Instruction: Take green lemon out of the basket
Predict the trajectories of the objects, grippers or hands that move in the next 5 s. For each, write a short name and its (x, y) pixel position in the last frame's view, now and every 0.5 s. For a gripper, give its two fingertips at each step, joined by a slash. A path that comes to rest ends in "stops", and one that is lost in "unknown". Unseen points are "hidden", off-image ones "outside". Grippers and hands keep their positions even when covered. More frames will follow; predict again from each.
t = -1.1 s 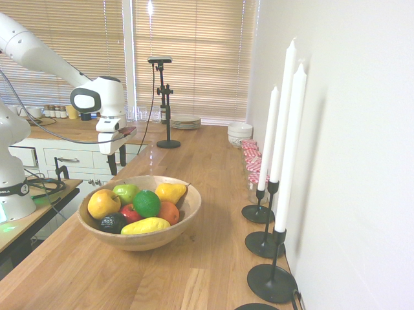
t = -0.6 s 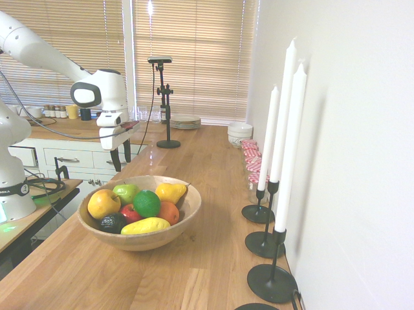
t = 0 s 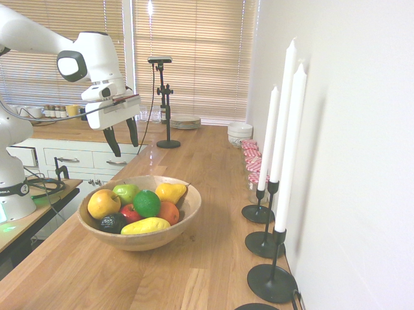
green lemon: (147, 203) (147, 203) (147, 204) (147, 207) (146, 207) (145, 207) (149, 190) (163, 152) (177, 133) (178, 145) (174, 171)
robot gripper: (118, 156)/(136, 147) (120, 170)/(144, 156) (121, 188)/(149, 173) (124, 213)/(153, 197) (131, 216)/(158, 201) (135, 213)/(158, 201) (142, 198)/(162, 186) (160, 159)/(173, 147) (176, 137)/(183, 127) (179, 149)/(183, 139) (174, 175)/(179, 165)

